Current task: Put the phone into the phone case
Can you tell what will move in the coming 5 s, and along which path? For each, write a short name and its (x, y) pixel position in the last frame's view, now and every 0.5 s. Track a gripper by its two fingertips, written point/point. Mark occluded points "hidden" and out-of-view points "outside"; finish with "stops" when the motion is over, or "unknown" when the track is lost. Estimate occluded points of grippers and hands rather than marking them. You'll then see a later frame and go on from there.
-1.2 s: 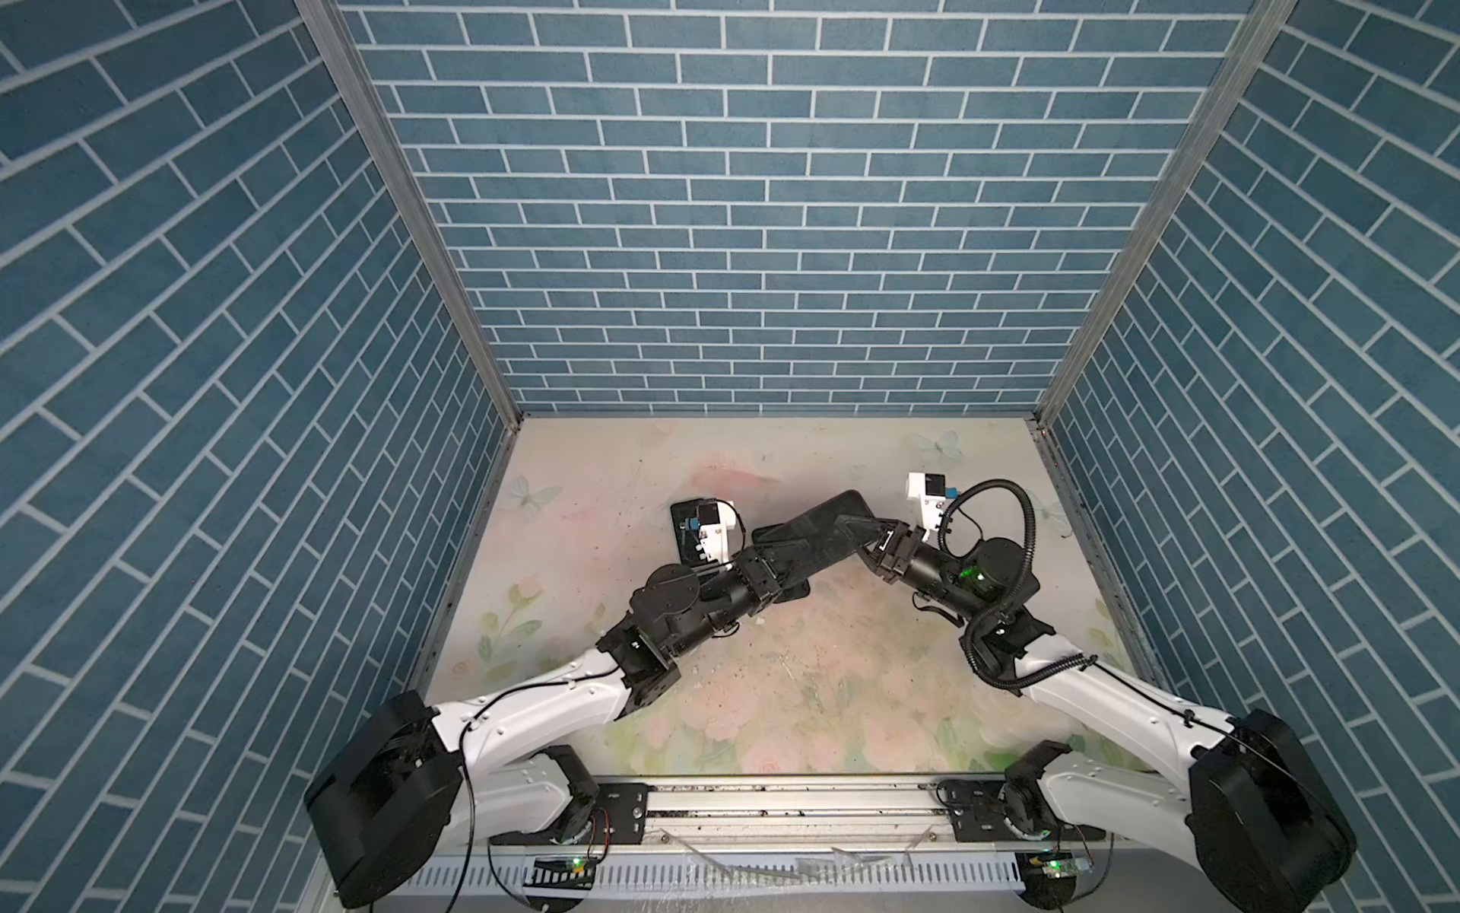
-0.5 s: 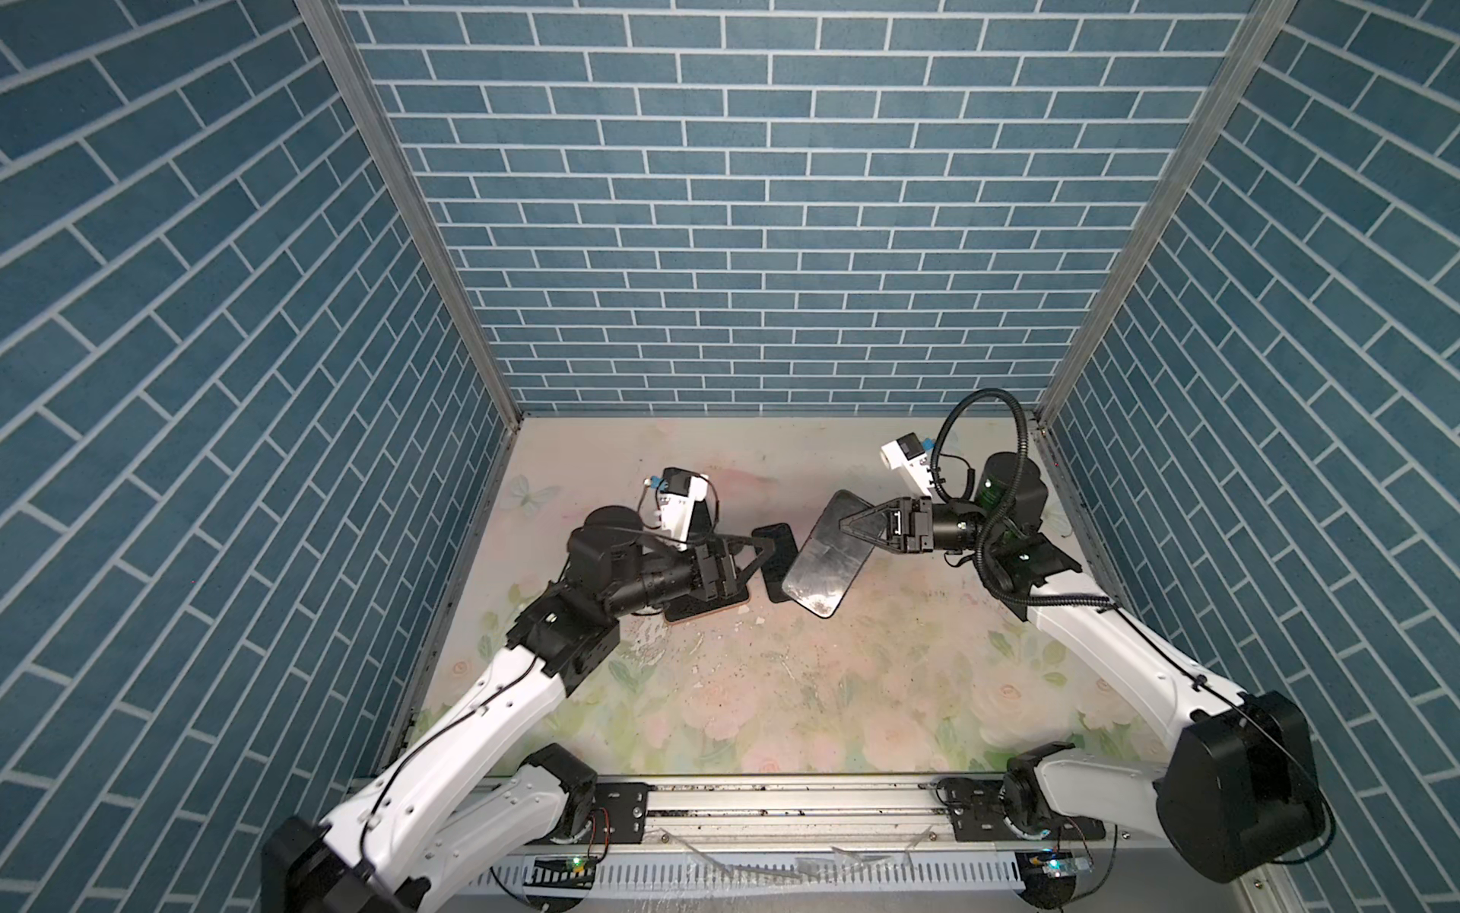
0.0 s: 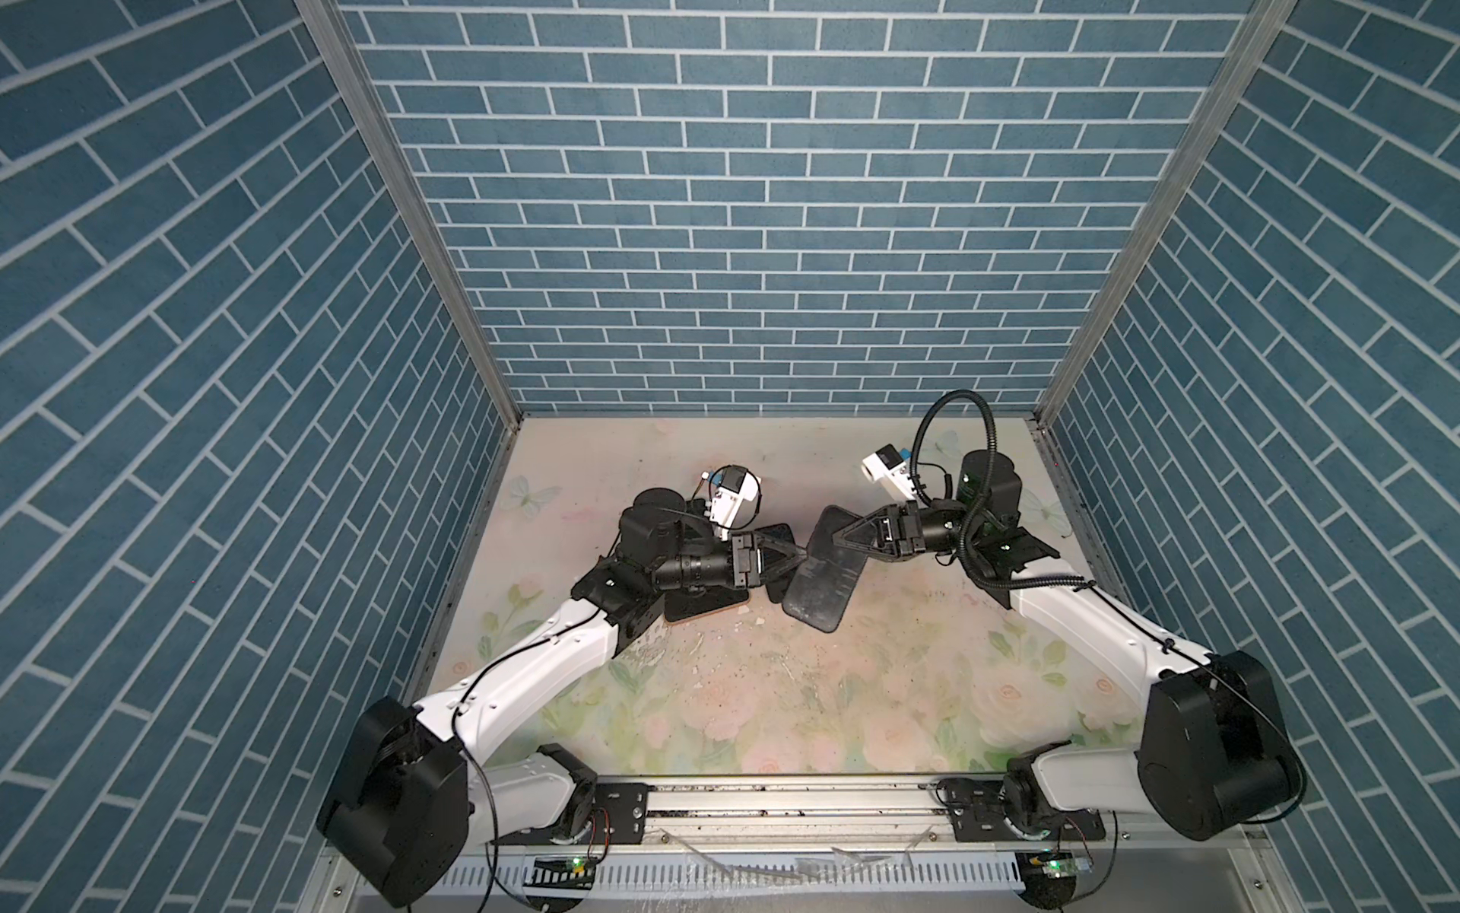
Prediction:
black smartphone: (828, 568) (828, 571) (828, 587) (827, 612) (816, 620) (801, 629) (803, 641) stops
robot's left gripper: (799, 554)/(807, 555) (820, 556)/(822, 555) (794, 561)/(807, 562) (671, 550)/(719, 544) (653, 564)/(702, 555) (649, 568)/(699, 558) (636, 571)/(689, 561) (544, 552)/(614, 537) (523, 580)/(583, 564) (565, 546)/(621, 544) (569, 538)/(625, 538)
robot's right gripper: (834, 539)/(833, 540) (836, 540)/(835, 541) (834, 545)/(834, 545) (833, 611)/(836, 613) (832, 604)/(836, 607) (820, 625)/(832, 634) (843, 609)/(876, 623) (972, 515)/(1012, 524) (1032, 567)/(1069, 581) (995, 547)/(1033, 557) (975, 540)/(1028, 549)

